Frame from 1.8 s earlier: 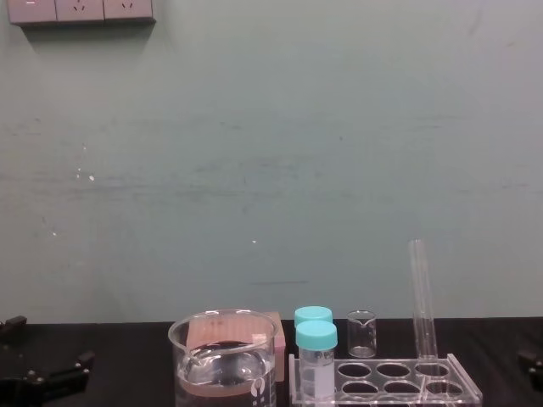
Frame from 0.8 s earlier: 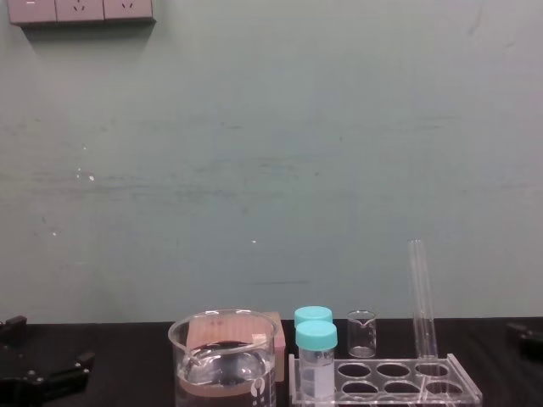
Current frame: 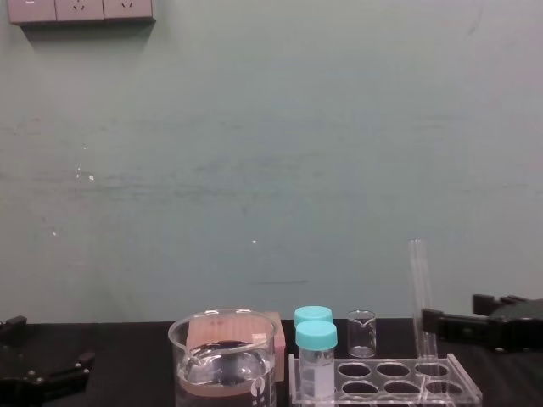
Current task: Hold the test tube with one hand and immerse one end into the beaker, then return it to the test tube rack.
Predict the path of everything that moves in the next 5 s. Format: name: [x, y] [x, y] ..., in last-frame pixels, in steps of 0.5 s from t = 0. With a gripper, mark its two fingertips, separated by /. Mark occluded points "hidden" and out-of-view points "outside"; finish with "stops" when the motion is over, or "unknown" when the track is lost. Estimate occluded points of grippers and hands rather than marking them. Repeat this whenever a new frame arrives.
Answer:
clear glass test tube: [425, 329] [425, 329] [425, 329] [425, 329] [427, 328] [426, 326] [431, 295] [443, 246] [459, 203] [482, 193] [483, 202]
right black gripper: [428, 320]/[478, 304] [387, 303]/[434, 287] [380, 304]/[429, 289] [386, 301]/[423, 289] [394, 298]/[415, 291] [395, 294]/[409, 289] [401, 260]/[415, 255] [413, 208]/[428, 202] [430, 163]/[446, 157] [453, 156]/[470, 152] [454, 164]/[471, 160]

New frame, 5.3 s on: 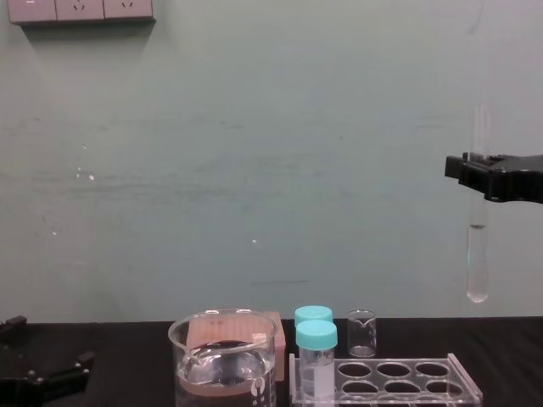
clear glass test tube: [479, 203] [480, 210] [445, 206] [357, 187] [249, 164] [235, 219] [228, 249] [223, 271] [225, 282] [225, 289] [225, 291]
right black gripper: [451, 166]/[467, 162] [450, 172]/[467, 168] [416, 169]/[432, 165] [328, 148]/[343, 144] [220, 121]/[235, 117] [204, 178]/[219, 173] [197, 209]/[212, 203] [194, 231]/[208, 225] [196, 241]/[209, 235] [196, 248]/[210, 241] [196, 250]/[209, 243]

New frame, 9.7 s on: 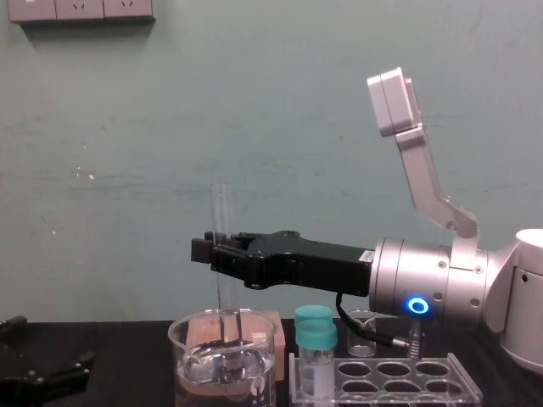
clear glass test tube: [227, 291] [226, 281] [234, 226] [303, 151] [391, 174] [451, 245] [449, 263] [443, 276] [437, 289] [433, 301] [433, 311]
right black gripper: [197, 250]/[210, 243] [196, 240]/[209, 234] [203, 188]/[217, 182] [277, 112]/[292, 107] [366, 133]/[382, 127] [424, 202]/[441, 197] [424, 222]/[441, 217] [417, 237]/[433, 232] [410, 251]/[426, 247] [406, 265]/[422, 261] [406, 277]/[421, 272]

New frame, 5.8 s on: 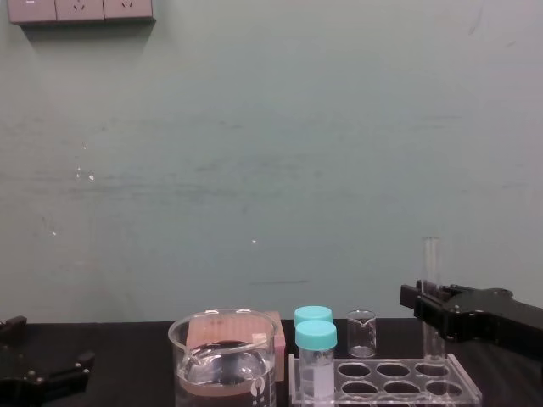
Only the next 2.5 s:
right black gripper: [406, 295]/[421, 290] [400, 296]/[426, 288] [394, 298]/[432, 287] [413, 229]/[467, 218] [524, 287]/[541, 276] [518, 336]/[541, 321]

